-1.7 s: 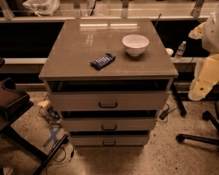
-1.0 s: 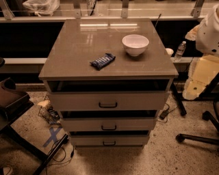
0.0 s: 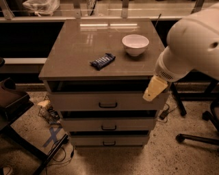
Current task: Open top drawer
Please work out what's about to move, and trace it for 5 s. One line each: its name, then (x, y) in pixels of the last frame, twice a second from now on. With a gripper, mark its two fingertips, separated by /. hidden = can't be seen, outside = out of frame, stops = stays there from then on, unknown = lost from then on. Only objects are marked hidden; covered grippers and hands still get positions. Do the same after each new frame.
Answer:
robot gripper with yellow fingers: (147, 99)/(162, 58) (146, 97)/(162, 58) (146, 104)/(162, 64) (148, 114)/(165, 72) (150, 120)/(164, 76) (151, 123)/(162, 78) (149, 124)/(159, 80) (147, 124)/(153, 82) (146, 123)/(147, 83) (144, 120)/(143, 86) (142, 115)/(141, 90)

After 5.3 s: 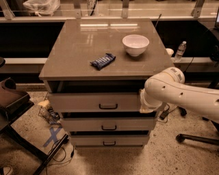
robot gripper with yellow fingers: (143, 110)/(141, 95) (143, 108)/(142, 96) (143, 108)/(142, 96) (143, 108)/(142, 96) (143, 108)/(142, 96) (144, 110)/(142, 95) (144, 115)/(142, 93) (147, 127)/(144, 89) (146, 124)/(144, 91) (146, 118)/(144, 97) (147, 117)/(145, 102)

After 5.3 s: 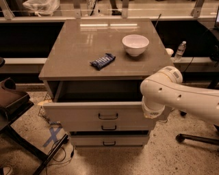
grey top drawer: (108, 101) (108, 101) (108, 101) (108, 101) (108, 101) (108, 101) (108, 103) (108, 106) (108, 107) (109, 108) (108, 112)
robot gripper with yellow fingers: (147, 116)/(145, 106) (147, 116)/(145, 106) (147, 116)/(145, 106) (149, 126)/(146, 101) (152, 136)/(146, 96) (152, 133)/(146, 97) (151, 130)/(146, 101) (151, 123)/(148, 110) (151, 122)/(149, 114) (154, 127)/(151, 118) (156, 133)/(153, 124)

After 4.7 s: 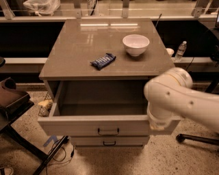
grey top drawer: (109, 108) (108, 113) (108, 114) (108, 115) (108, 116) (108, 117) stops
robot gripper with yellow fingers: (154, 129)/(152, 120) (156, 134)/(154, 125) (158, 137)/(155, 129) (159, 140)/(157, 132) (160, 141)/(157, 133) (160, 143)/(158, 135) (161, 144)/(158, 136) (161, 144)/(158, 136) (161, 144)/(158, 136) (161, 145)/(158, 136) (161, 146)/(158, 135)

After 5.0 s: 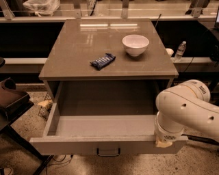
robot gripper with yellow fingers: (161, 146)/(158, 135) (164, 161)/(159, 121) (165, 166)/(158, 116) (166, 148)/(160, 115) (166, 131)/(162, 113) (165, 118)/(162, 111) (159, 112)/(158, 108) (156, 115)/(155, 110) (146, 122)/(144, 119) (150, 131)/(149, 127) (156, 140)/(154, 136)

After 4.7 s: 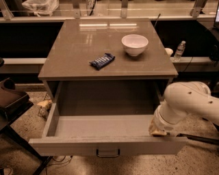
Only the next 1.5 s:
grey top drawer: (108, 119) (108, 123) (108, 128) (108, 128)
robot gripper with yellow fingers: (152, 134)/(150, 130) (158, 143)/(156, 139) (163, 150)/(160, 146) (162, 150)/(160, 145)

